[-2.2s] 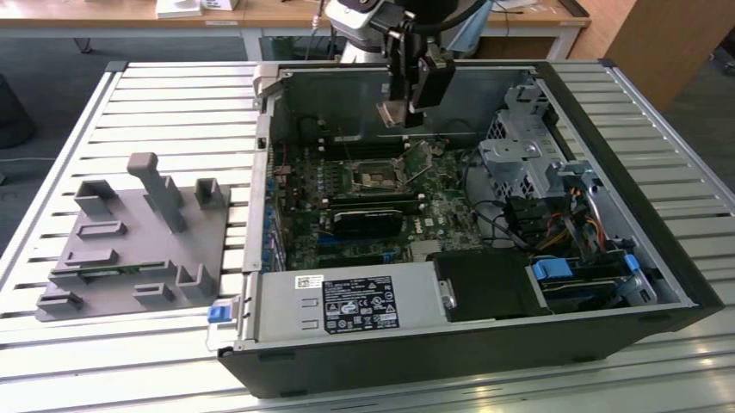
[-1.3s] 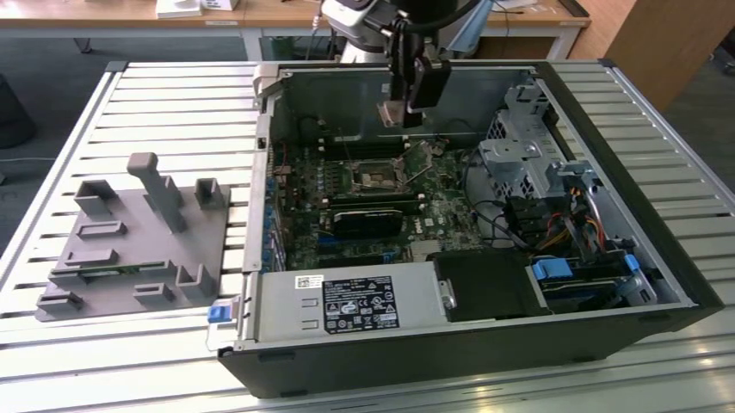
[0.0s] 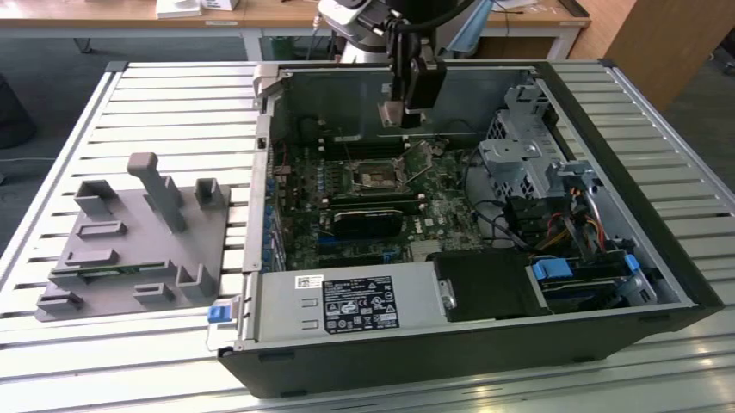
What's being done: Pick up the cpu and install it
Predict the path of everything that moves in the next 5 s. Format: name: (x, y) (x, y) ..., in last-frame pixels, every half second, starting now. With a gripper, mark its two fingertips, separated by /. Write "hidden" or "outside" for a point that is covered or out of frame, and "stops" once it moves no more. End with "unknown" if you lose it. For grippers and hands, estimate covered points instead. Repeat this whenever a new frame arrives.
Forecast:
silver square CPU: (396, 112) (395, 117) (394, 121) (393, 125) (390, 124) (388, 124) (387, 126) (386, 130) (386, 132) stops
gripper: (409, 146)/(400, 122) (408, 150)/(400, 126) (407, 155)/(399, 132) (405, 156)/(397, 133) (402, 154)/(395, 131) (400, 151)/(392, 130) (399, 155)/(391, 134) (398, 159)/(391, 137) stops

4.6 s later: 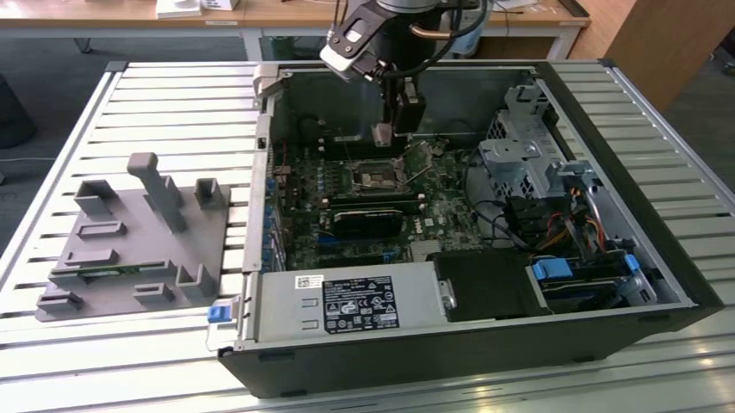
silver square CPU: (386, 134) (386, 136) (385, 138) (385, 141) (382, 144) (380, 147) (379, 151) (378, 153) stops
gripper: (398, 162)/(390, 141) (398, 164)/(390, 142) (397, 166)/(390, 145) (396, 169)/(389, 148) (394, 172)/(388, 151) (390, 176)/(384, 155) (389, 178)/(383, 158) (388, 181)/(382, 161) (388, 183)/(382, 162) stops

